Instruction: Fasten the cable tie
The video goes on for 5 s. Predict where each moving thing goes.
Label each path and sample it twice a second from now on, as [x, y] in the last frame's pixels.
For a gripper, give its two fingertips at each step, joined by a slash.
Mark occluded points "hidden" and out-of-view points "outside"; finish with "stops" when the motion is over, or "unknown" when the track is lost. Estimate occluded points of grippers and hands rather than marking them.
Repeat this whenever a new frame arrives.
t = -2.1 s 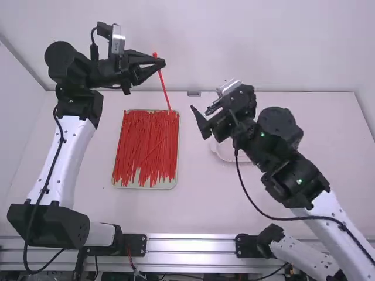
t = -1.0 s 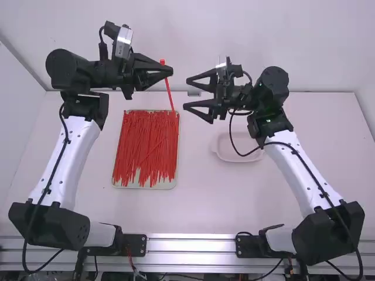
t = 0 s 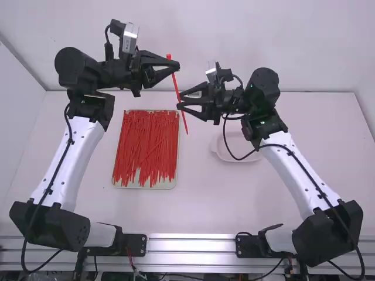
red cable tie: [178, 94] [180, 89] [181, 86] [181, 86] [180, 86] [180, 87] [177, 89] [179, 89] [179, 90] [179, 97] [174, 102]
robot's left gripper: [179, 65]/[179, 65] [180, 61]/[181, 64] [178, 51]/[180, 61] [175, 51]/[176, 60] [175, 52]/[175, 58] [175, 54]/[176, 60] [176, 57]/[176, 58] [175, 58]/[175, 58] [176, 58]/[176, 58] [178, 64]/[178, 64] [175, 71]/[175, 71]
robot's right gripper: [178, 105]/[178, 97] [178, 99]/[178, 99] [181, 91]/[181, 91] [180, 91]/[180, 91] [180, 91]/[180, 91] [180, 92]/[180, 92] [176, 95]/[176, 95] [179, 93]/[179, 93] [178, 97]/[180, 89] [187, 110]/[191, 84] [191, 134]/[184, 101]

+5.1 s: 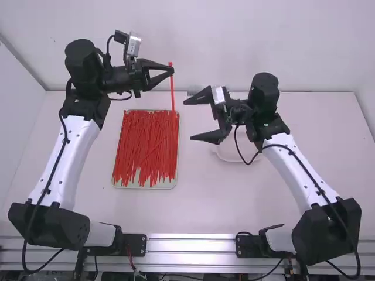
red cable tie: [173, 102] [174, 100] [180, 107] [181, 109] [182, 109] [182, 109] [182, 108] [183, 107] stops
robot's left gripper: [173, 70]/[173, 70] [171, 62]/[171, 62] [178, 66]/[178, 66] [179, 69]/[179, 69] [179, 68]/[179, 68] [179, 67]/[179, 67] [179, 67]/[179, 67] [179, 67]/[179, 67] [179, 68]/[179, 68] [179, 76]/[179, 76] [179, 77]/[179, 77]
robot's right gripper: [191, 137]/[185, 104] [193, 139]/[189, 107] [193, 140]/[190, 113] [186, 140]/[184, 126] [185, 137]/[184, 131] [183, 137]/[182, 135] [182, 136]/[182, 134] [182, 134]/[182, 133] [186, 130]/[186, 130] stops

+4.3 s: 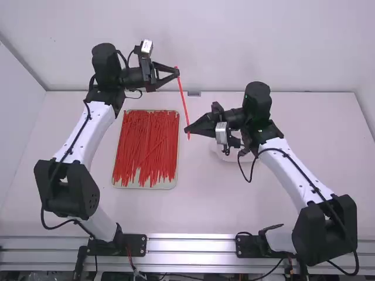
red cable tie: [185, 105] [185, 106] [185, 106] [185, 107] [183, 98] [184, 93] [179, 98] [180, 102] [181, 103] [183, 103] [184, 101]
robot's left gripper: [179, 72]/[179, 72] [179, 77]/[179, 77] [179, 77]/[179, 77] [179, 77]/[179, 77] [179, 78]/[179, 78] [179, 78]/[179, 78] [180, 81]/[180, 81] [181, 85]/[181, 85] [181, 86]/[181, 86] [181, 88]/[181, 88] [187, 85]/[187, 85]
robot's right gripper: [186, 130]/[186, 130] [185, 130]/[185, 130] [185, 128]/[185, 128] [186, 129]/[186, 129] [185, 106]/[185, 106] [184, 97]/[184, 97] [176, 109]/[176, 109] [177, 111]/[177, 111] [177, 111]/[177, 111] [178, 108]/[178, 108] [180, 107]/[180, 107]

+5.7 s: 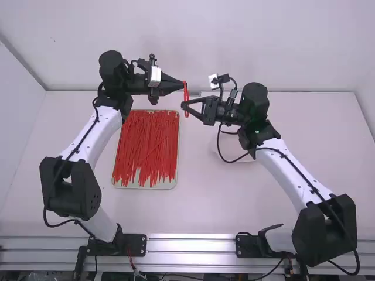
red cable tie: [186, 100] [186, 100] [186, 100] [186, 100] [187, 101] [189, 100] [191, 99] [192, 100] [192, 103] [195, 107] [199, 112]
robot's left gripper: [186, 85]/[186, 85] [186, 85]/[186, 85] [187, 85]/[187, 85] [188, 87]/[188, 87] [189, 90]/[189, 90] [191, 93]/[191, 93] [194, 92]/[194, 92] [195, 90]/[195, 90] [193, 97]/[193, 97] [200, 102]/[200, 102] [203, 105]/[203, 105]
robot's right gripper: [182, 104]/[182, 104] [182, 104]/[182, 104] [182, 104]/[182, 104] [183, 101]/[183, 101] [186, 99]/[186, 99] [187, 97]/[187, 97] [190, 94]/[190, 94] [192, 93]/[193, 94] [197, 92]/[199, 94] [203, 90]/[204, 93] [203, 93]/[203, 93]

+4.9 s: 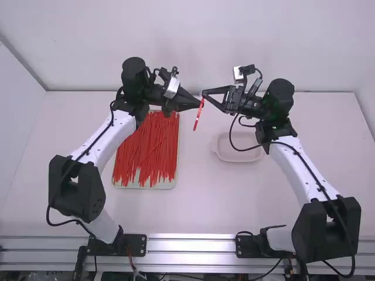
red cable tie: [199, 112] [199, 113] [200, 115] [202, 117] [202, 120] [202, 122] [203, 122] [204, 109] [200, 102] [200, 102] [205, 108]
robot's left gripper: [203, 105]/[203, 105] [203, 106]/[203, 106] [203, 107]/[203, 107] [204, 111]/[204, 111] [204, 118]/[204, 118] [202, 130]/[202, 130] [202, 136]/[202, 136] [205, 120]/[205, 120] [200, 109]/[200, 109] [201, 114]/[201, 114] [200, 98]/[202, 116]
robot's right gripper: [203, 92]/[203, 93] [203, 93]/[203, 93] [201, 91]/[201, 91] [204, 92]/[204, 92] [206, 91]/[206, 91] [208, 90]/[208, 90] [210, 87]/[210, 87] [212, 86]/[214, 91] [197, 100]/[200, 103] [198, 101]/[198, 101] [203, 109]/[203, 109]

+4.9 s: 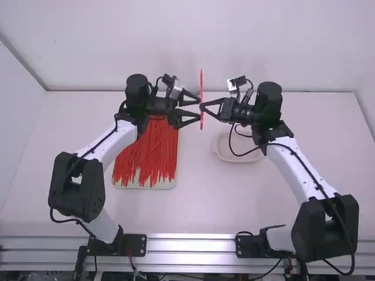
red cable tie: [202, 105] [219, 123] [233, 126] [240, 132] [236, 138] [234, 145] stops
robot's left gripper: [202, 101]/[202, 117] [190, 108]/[196, 118] [185, 123]/[194, 129] [171, 123]/[181, 127] [170, 123]/[180, 126] [170, 123]/[180, 127] [154, 120]/[171, 125] [140, 118]/[158, 122] [127, 118]/[141, 121] [114, 127]/[119, 127] [119, 149]/[119, 149]
robot's right gripper: [201, 106]/[201, 106] [217, 123]/[217, 123] [236, 127]/[236, 127] [237, 131]/[237, 131] [234, 136]/[234, 136] [228, 139]/[246, 141] [226, 145]/[248, 147] [243, 139]/[264, 140] [258, 139]/[273, 139] [264, 149]/[269, 150] [263, 168]/[263, 168]

